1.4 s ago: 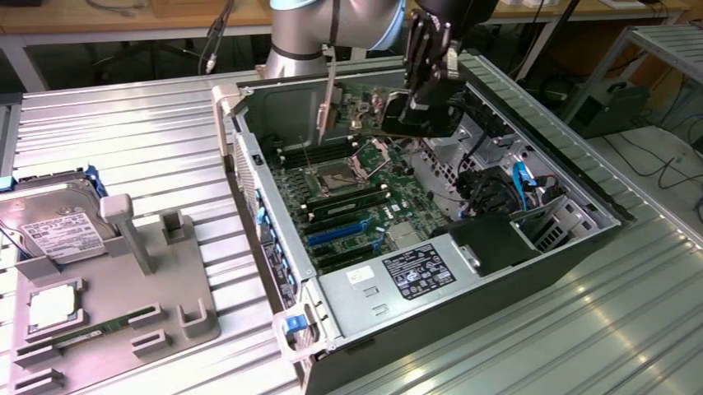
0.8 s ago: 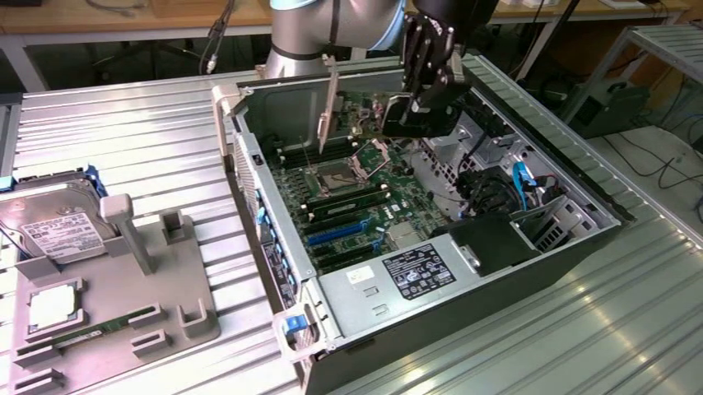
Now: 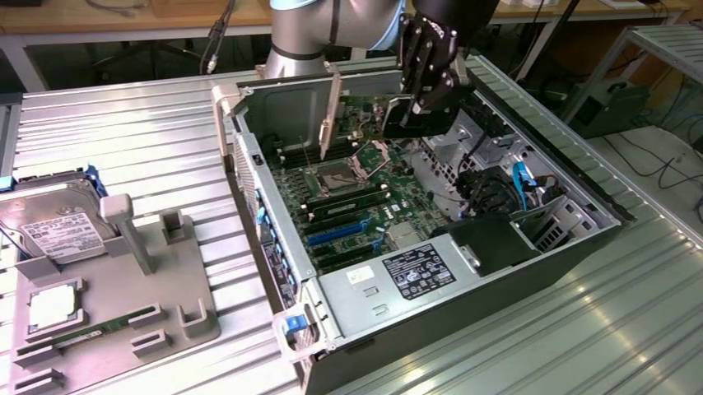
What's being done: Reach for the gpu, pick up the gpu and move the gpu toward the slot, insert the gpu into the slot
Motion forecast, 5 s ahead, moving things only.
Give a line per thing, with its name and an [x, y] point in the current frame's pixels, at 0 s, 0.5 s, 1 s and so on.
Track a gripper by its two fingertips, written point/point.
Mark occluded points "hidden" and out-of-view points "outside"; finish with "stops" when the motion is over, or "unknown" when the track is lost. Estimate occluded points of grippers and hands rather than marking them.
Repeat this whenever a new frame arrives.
graphics card: [389, 114] [388, 117] [388, 119] [388, 121] [386, 127] [384, 134] [381, 140] [379, 145] [377, 150] [375, 154] [373, 159]
gripper: [404, 112]/[410, 123] [403, 112]/[409, 122] [403, 114]/[409, 124] [401, 116]/[408, 126] [400, 121]/[407, 130] [398, 126]/[404, 136] [395, 134]/[401, 143] [393, 138]/[400, 148] [392, 143]/[398, 152] [386, 148]/[392, 157] [386, 155]/[392, 164]

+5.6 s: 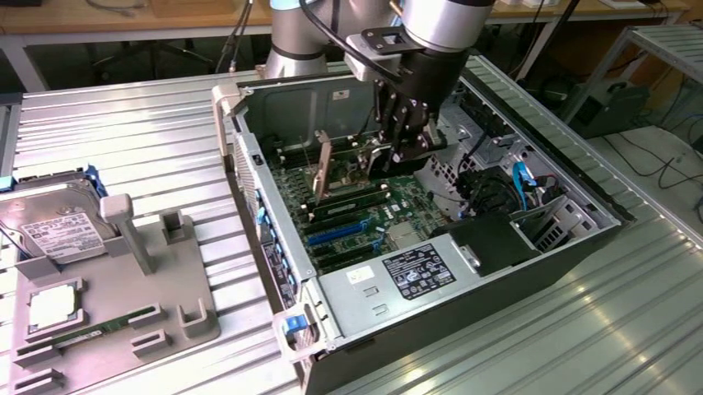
graphics card: [370, 165] [367, 169] [364, 174] [361, 178] [358, 182] [355, 187] [352, 191] [350, 194] [348, 197] [347, 202] [344, 207]
gripper: [385, 157]/[391, 167] [383, 161]/[389, 170] [378, 165]/[384, 175] [373, 170]/[379, 180] [368, 175]/[374, 184] [366, 178]/[371, 187] [363, 183]/[368, 192] [360, 185]/[365, 195] [361, 189]/[366, 199] [359, 195]/[364, 205] [355, 200]/[361, 210]

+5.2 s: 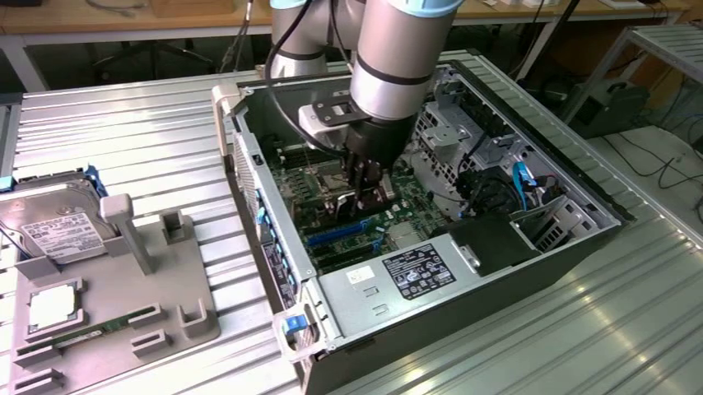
gripper: [353, 202]/[358, 211] [352, 206]/[357, 215] [353, 209]/[358, 218] [351, 210]/[356, 219] [349, 210]/[354, 220] stops

